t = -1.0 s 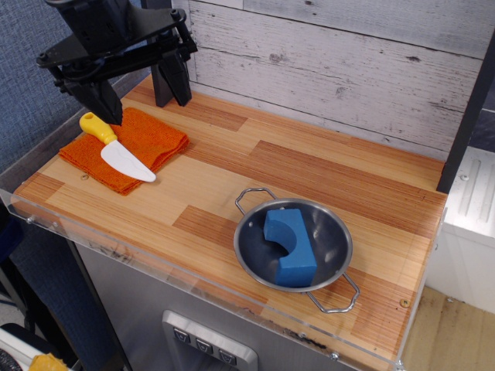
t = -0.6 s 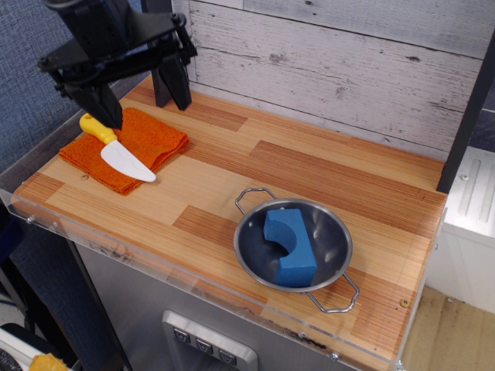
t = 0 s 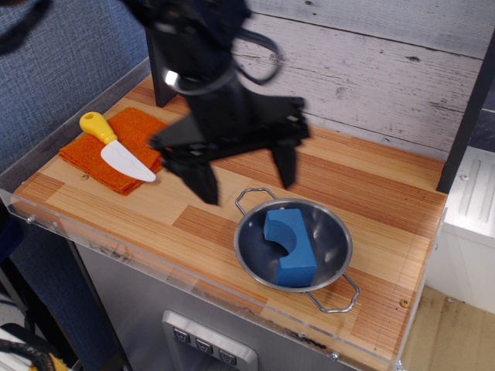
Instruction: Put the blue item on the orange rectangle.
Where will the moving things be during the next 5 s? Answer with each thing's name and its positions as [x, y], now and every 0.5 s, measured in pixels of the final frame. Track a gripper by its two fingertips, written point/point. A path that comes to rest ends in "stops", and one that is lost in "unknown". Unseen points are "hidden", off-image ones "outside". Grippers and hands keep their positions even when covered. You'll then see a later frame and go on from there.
blue arch block: [292, 248] [292, 248] [292, 248] [292, 248] [285, 250] [281, 238] [271, 196] [228, 134] [189, 117] [179, 123] [168, 128]
steel bowl with handles: [293, 246] [293, 246] [293, 246] [292, 246] [285, 248] stops
black robot gripper: [213, 204]/[288, 188] [253, 248]/[328, 234] [267, 261]/[337, 248] [268, 262]/[330, 253] [276, 260]/[312, 259] [270, 247]/[308, 247] [258, 205]/[300, 204] [215, 138]/[254, 138] [179, 119]/[213, 119] [169, 127]/[202, 126] [159, 135]/[191, 133]

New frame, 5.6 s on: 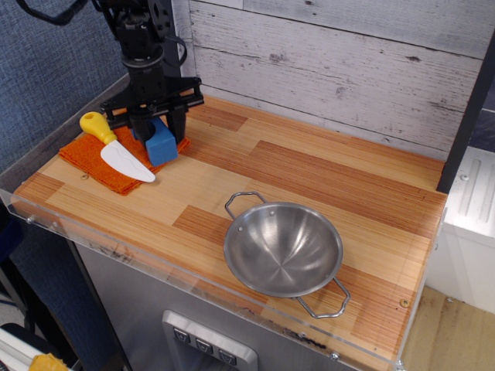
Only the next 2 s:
black robot gripper: [146, 145]/[179, 141] [139, 155]/[186, 143] [138, 142]/[189, 127] [140, 116]/[195, 100] [140, 99]/[198, 81]

